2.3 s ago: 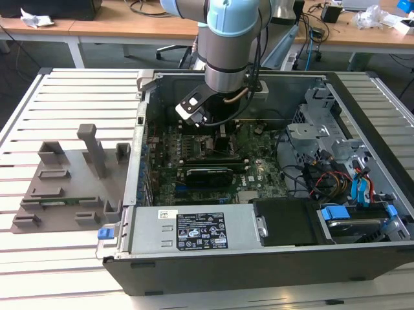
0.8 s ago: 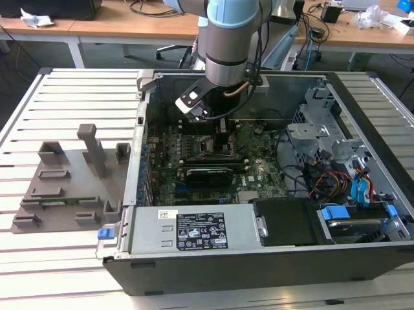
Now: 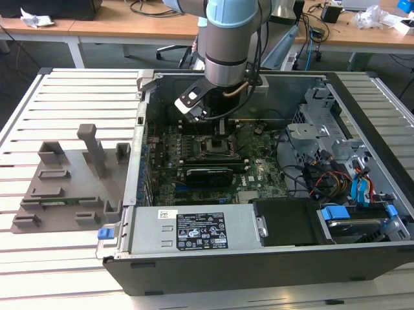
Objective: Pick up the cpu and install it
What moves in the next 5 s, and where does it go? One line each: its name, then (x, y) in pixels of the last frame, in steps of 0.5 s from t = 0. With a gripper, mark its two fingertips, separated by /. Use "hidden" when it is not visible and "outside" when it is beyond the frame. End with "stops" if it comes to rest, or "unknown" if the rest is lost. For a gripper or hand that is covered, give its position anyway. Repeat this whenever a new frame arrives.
gripper: (216, 146)/(216, 146) (216, 147)/(216, 147) (216, 148)/(216, 148) (218, 147)/(218, 147) (218, 144)/(218, 144) (219, 148)/(217, 141) (219, 153)/(217, 138) (219, 154)/(216, 139) (219, 150)/(217, 136) (219, 146)/(217, 135) (218, 139)/(218, 137)

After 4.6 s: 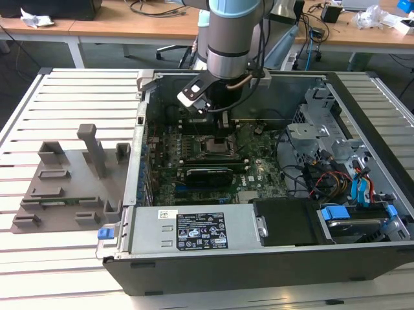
gripper: (219, 145)/(217, 136) (218, 138)/(218, 136) (218, 134)/(218, 133) (219, 130)/(219, 130) (219, 126)/(219, 126) (220, 123)/(220, 122) (220, 119)/(220, 119) (221, 114)/(221, 114) (221, 111)/(221, 110) (222, 107)/(222, 107) (222, 103)/(222, 102)

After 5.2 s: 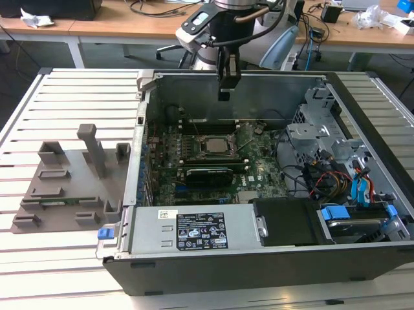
gripper: (223, 100)/(223, 100) (223, 100)/(223, 100) (223, 100)/(223, 100) (223, 100)/(223, 100) (230, 100)/(230, 100) (240, 100)/(240, 100) (246, 100)/(246, 100) (253, 100)/(253, 100) (259, 100)/(259, 100) (264, 100)/(264, 100) (266, 100)/(266, 100)

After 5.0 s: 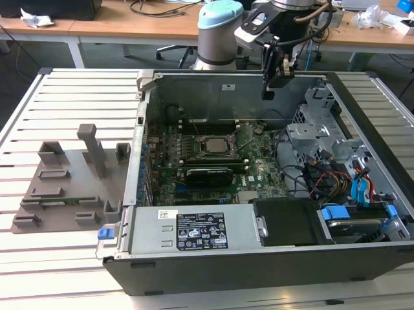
gripper: (266, 100)/(266, 100) (266, 100)/(266, 100) (266, 102)/(266, 102) (266, 104)/(266, 103) (265, 105)/(265, 105) (265, 107)/(265, 107) (264, 111)/(263, 111) (263, 114)/(263, 114) (262, 117)/(262, 117) (261, 119)/(261, 119) (261, 120)/(261, 120)

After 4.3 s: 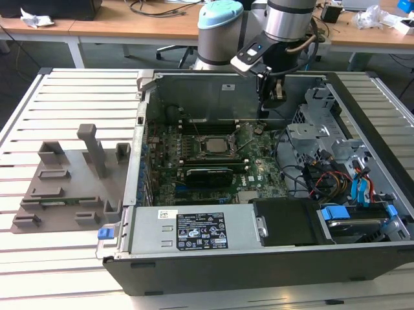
gripper: (261, 118)/(261, 118) (261, 120)/(261, 120) (260, 121)/(260, 121) (260, 123)/(260, 123) (260, 124)/(260, 124) (259, 126)/(259, 126) (259, 127)/(259, 127) (258, 130)/(258, 130) (255, 132)/(255, 132) (250, 132)/(250, 132) (246, 132)/(245, 132)

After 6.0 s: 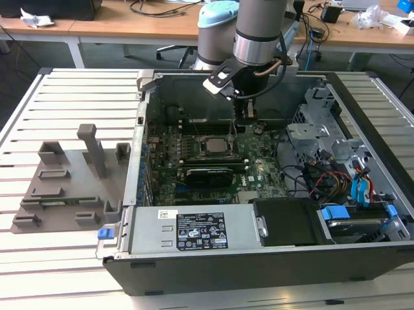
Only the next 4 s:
metal CPU socket cover: (232, 135) (228, 137) (225, 139) (222, 141) (219, 144) stops
gripper: (238, 132)/(238, 132) (235, 133)/(235, 132) (233, 133)/(233, 133) (232, 133)/(232, 133) (229, 134)/(229, 134) (221, 138)/(221, 138) (210, 142)/(210, 142) stops

